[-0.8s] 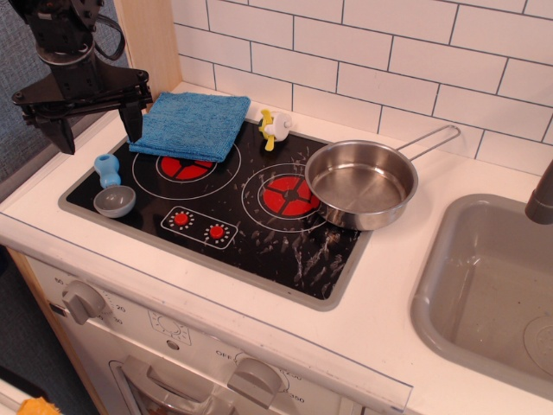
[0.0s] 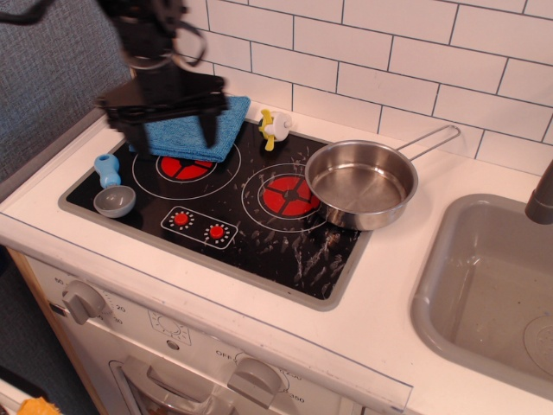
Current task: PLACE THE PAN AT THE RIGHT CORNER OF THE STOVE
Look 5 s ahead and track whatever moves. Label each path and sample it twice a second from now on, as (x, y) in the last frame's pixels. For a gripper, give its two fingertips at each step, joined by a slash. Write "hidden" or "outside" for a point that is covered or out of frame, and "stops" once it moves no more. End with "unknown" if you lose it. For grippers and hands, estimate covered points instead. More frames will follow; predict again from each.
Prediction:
silver metal pan: (362, 184) (362, 184) (362, 184) (362, 184) (364, 185) (342, 192) (305, 201) (268, 212) (247, 222) (252, 218) (255, 217)
black robot gripper: (143, 158)/(211, 147) (234, 160)/(295, 151) (274, 179)/(324, 175) (298, 189)/(328, 188) (306, 194)/(320, 193) (283, 204)/(296, 202) (245, 217)/(257, 215) (208, 232)/(220, 230) (193, 244)/(205, 241) (186, 244)/(223, 237) (171, 230)/(236, 220)

